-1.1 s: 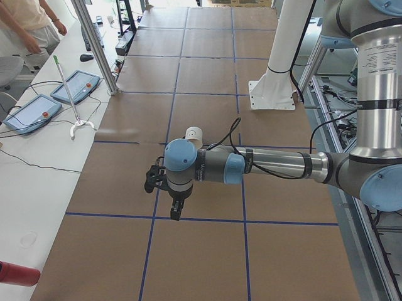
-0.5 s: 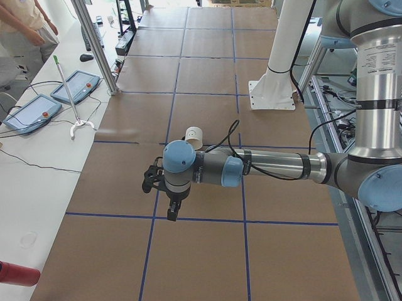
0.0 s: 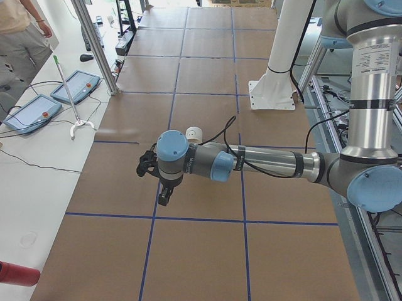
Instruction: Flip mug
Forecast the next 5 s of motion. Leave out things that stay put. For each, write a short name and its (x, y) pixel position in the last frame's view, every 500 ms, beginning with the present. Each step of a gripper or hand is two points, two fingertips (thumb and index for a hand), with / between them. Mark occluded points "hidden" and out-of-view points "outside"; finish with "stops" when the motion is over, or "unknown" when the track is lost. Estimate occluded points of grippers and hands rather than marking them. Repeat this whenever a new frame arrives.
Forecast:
white mug with black handle: (193, 137) (193, 137) (193, 137) (193, 137) (193, 137) (193, 137) (191, 130) (186, 119) hidden hidden hidden
robot gripper: (162, 205)/(164, 203) (172, 184)/(173, 182) (181, 163)/(182, 161) (190, 143)/(190, 140) (192, 140)/(192, 137) (193, 138)/(193, 135) (191, 130)/(191, 127) (185, 119)/(185, 116) (181, 105)/(181, 102) (184, 94)/(184, 91) (191, 85)/(192, 83)
human hand on the left: outside outside outside outside outside outside outside (30, 26)/(26, 30) (16, 38)/(14, 42) (9, 47)/(7, 51) (10, 52)/(8, 56)
human hand on the right: (45, 35)/(48, 38) (37, 37)/(41, 39) (29, 38)/(33, 41) (21, 39)/(26, 42) (27, 33)/(32, 36) (33, 27)/(37, 30) (35, 21)/(39, 23) (34, 14)/(37, 17) (37, 17)/(40, 21) (42, 22)/(46, 25) (47, 25)/(51, 28)

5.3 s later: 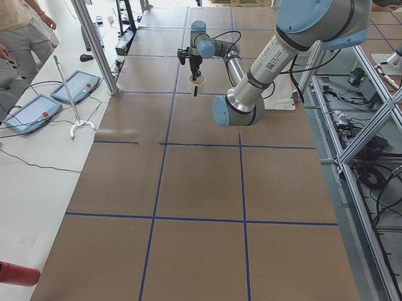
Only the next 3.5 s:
robot gripper: (195, 81)/(196, 78) (199, 84)/(201, 81) (201, 87)/(203, 84) (187, 96)/(188, 93) (175, 113)/(176, 111) (174, 161)/(175, 158) (172, 208)/(173, 206) (174, 222)/(176, 220)
human hand on the left: (10, 55)/(8, 59) (35, 51)/(33, 55) (58, 48)/(55, 52) stops
human hand on the right: (50, 26)/(54, 29) (58, 26)/(66, 28) (66, 26)/(77, 27) stops

